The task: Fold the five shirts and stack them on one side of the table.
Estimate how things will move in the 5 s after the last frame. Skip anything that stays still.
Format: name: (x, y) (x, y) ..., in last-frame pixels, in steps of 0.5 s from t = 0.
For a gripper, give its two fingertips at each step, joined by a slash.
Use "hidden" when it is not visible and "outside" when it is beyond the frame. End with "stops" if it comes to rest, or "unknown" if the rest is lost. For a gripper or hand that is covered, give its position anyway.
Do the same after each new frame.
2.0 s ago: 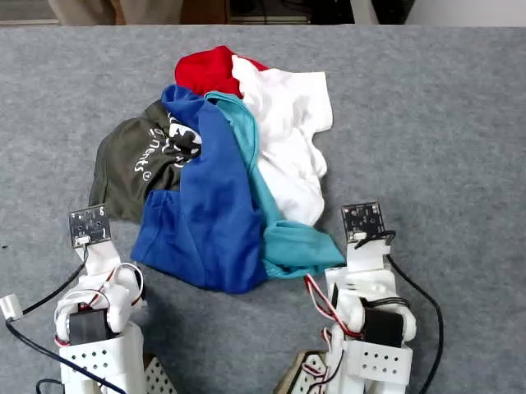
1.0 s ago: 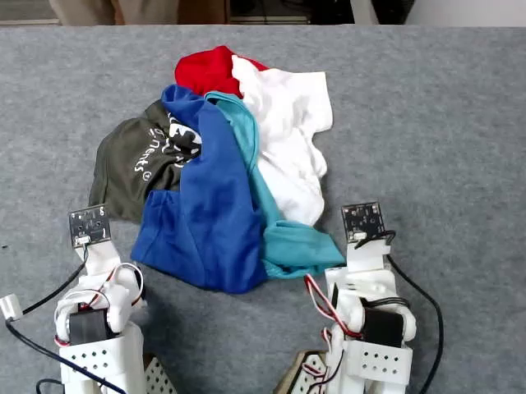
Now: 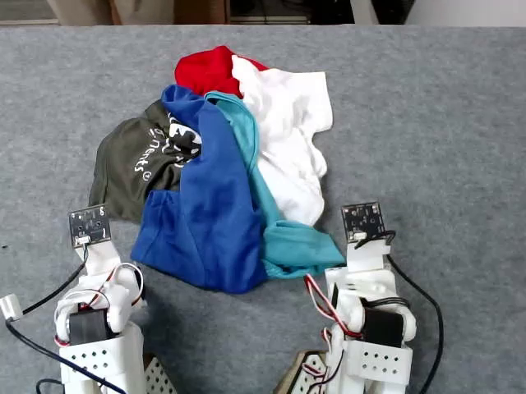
left gripper: (123, 283)/(130, 282) (123, 283)/(130, 282) (123, 283)/(130, 282) (123, 283)/(130, 282) (123, 283)/(130, 282) (123, 280)/(129, 278) (90, 189)/(97, 186) (121, 178)/(128, 176) (144, 192)/(155, 189) (151, 187)/(172, 185) (136, 167)/(177, 160)

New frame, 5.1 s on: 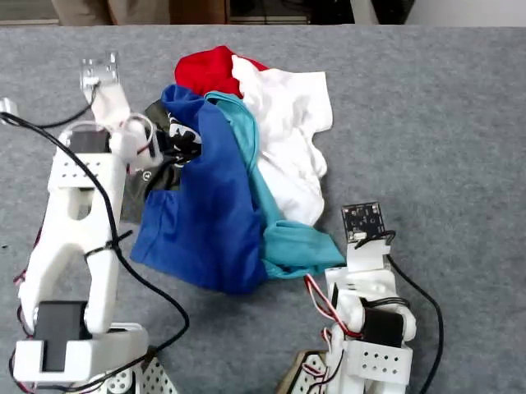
olive green printed shirt: (148, 163) (145, 162) (135, 158) (123, 150) (117, 148) (125, 168) (122, 171) (119, 174) (177, 167) (234, 159) (292, 152)
left gripper: (131, 163)/(177, 154) (134, 154)/(164, 144) (118, 145)/(128, 142) (80, 112)/(88, 109) (88, 82)/(97, 78) (150, 115)/(158, 112) (130, 155)/(139, 151) (111, 195)/(120, 191) (211, 176)/(220, 174) (311, 157)/(319, 157) (411, 138)/(419, 140)
right gripper: (355, 283)/(362, 283) (355, 283)/(362, 283) (355, 283)/(362, 283) (355, 283)/(362, 283) (353, 278)/(362, 278) (345, 250)/(366, 250) (350, 230)/(390, 222) (355, 209)/(415, 194) (372, 233)/(429, 228) (390, 256)/(442, 263) (407, 279)/(456, 297)

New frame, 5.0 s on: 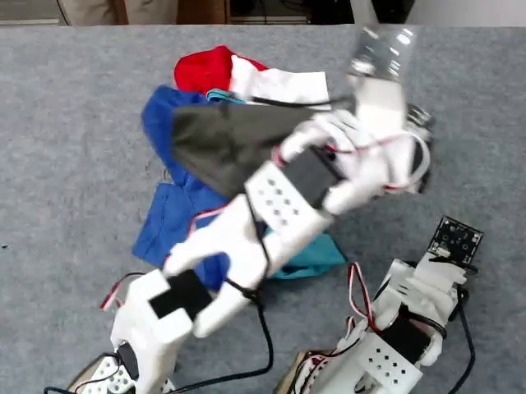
olive green printed shirt: (292, 152) (346, 185) (359, 197) stops
royal blue shirt: (201, 201) (202, 203) (202, 203) (199, 202) (194, 202) (100, 199) (25, 226) (28, 227) (22, 233) (16, 239) (16, 253)
teal shirt: (271, 204) (271, 204) (271, 204) (269, 205) (265, 208) (158, 180) (77, 200) (81, 204) (66, 205) (52, 206) (42, 209)
white shirt: (286, 136) (286, 136) (286, 136) (278, 131) (266, 123) (139, 108) (55, 125) (59, 125) (39, 125) (20, 124) (8, 123)
red shirt: (217, 76) (217, 76) (217, 76) (217, 75) (217, 74) (192, 82) (134, 103) (130, 105) (104, 116) (78, 126) (40, 127)
left gripper: (411, 138)/(419, 140) (403, 170)/(428, 173) (288, 151)/(329, 154) (217, 140)/(253, 143) (197, 143)/(220, 146) (72, 127)/(84, 125) outside (4, 131)/(25, 121) outside outside outside
right gripper: (407, 279)/(456, 297) (405, 278)/(461, 295) (404, 277)/(465, 293) (404, 277)/(465, 293) (404, 277)/(465, 293) (404, 277)/(465, 292) (400, 274)/(461, 288) (394, 271)/(455, 282) stops

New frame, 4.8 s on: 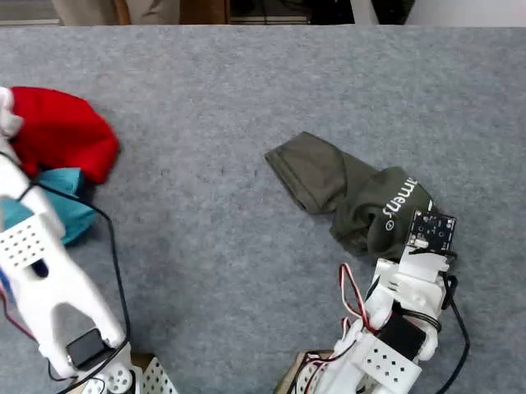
royal blue shirt: (12, 242) (19, 264) stops
white shirt: (8, 123) hidden (21, 141) stops
red shirt: (62, 133) (27, 126) (63, 145) stops
left gripper: outside outside outside outside outside (12, 215)/(51, 211) (10, 223)/(46, 219) (7, 231)/(42, 227) (4, 240)/(37, 235) (4, 240)/(37, 235) (8, 245)/(42, 240)
right gripper: (394, 271)/(455, 282) (389, 258)/(455, 269) (384, 213)/(460, 231) (389, 188)/(454, 194) (369, 195)/(423, 186) (349, 201)/(393, 179) (349, 202)/(382, 185) (349, 204)/(372, 191) (349, 205)/(362, 197) (307, 164)/(315, 158) (282, 149)/(291, 142)

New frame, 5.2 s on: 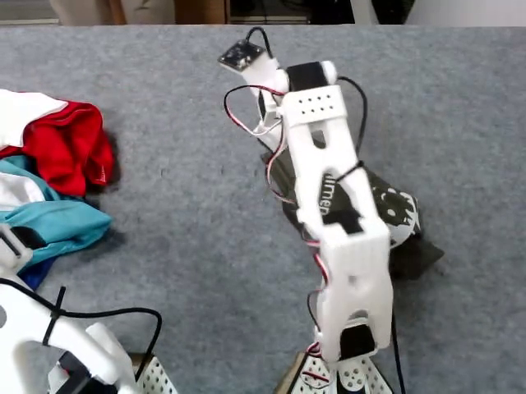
olive green printed shirt: (352, 203) (352, 204) (352, 204) (352, 204) (352, 204) (352, 204) (349, 196) (338, 176) (362, 194) (386, 212) (380, 215)
left gripper: (10, 248)/(46, 244) (15, 253)/(52, 248) (18, 255)/(56, 250) (18, 255)/(56, 250) (18, 255)/(56, 250) (18, 255)/(56, 250) (19, 254)/(57, 250) (42, 244)/(80, 240) (138, 206)/(176, 204) (234, 168)/(272, 168) (317, 156)/(349, 151)
right gripper: (279, 149)/(289, 142) (270, 164)/(293, 148) (263, 156)/(289, 140) (263, 164)/(287, 148) (268, 165)/(284, 153) (272, 160)/(280, 154) (275, 136)/(283, 130) (305, 68)/(313, 63) (410, 102)/(418, 97) (516, 136)/(524, 131) (503, 171)/(510, 166)

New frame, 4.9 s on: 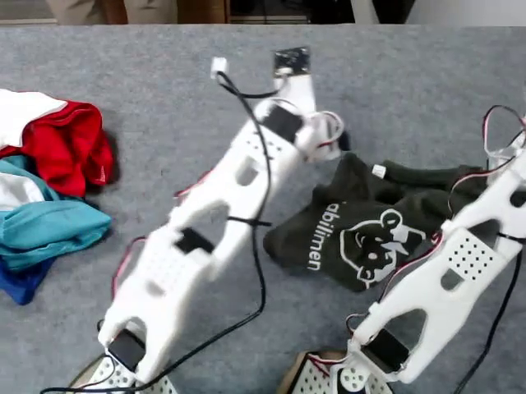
olive green printed shirt: (381, 215) (379, 216) (377, 214) (366, 193) (338, 131) (310, 120) (321, 164) (349, 189) (358, 207) (353, 224) (350, 227)
left gripper: (314, 152)/(348, 148) (329, 172)/(357, 166) (331, 170)/(339, 169) (283, 123)/(291, 121) (182, 36)/(191, 34) (71, 31)/(82, 29) (107, 148)/(131, 140) (86, 168)/(121, 158) (173, 170)/(202, 171) (260, 154)/(289, 142) (284, 162)/(308, 150)
right gripper: (505, 169)/(513, 164) (491, 177)/(499, 172) (491, 177)/(499, 172) (501, 171)/(510, 166) outside outside (470, 2)/(485, 2) (423, 2)/(444, 2) (464, 76)/(473, 71) (453, 151)/(461, 146) (444, 176)/(452, 171)

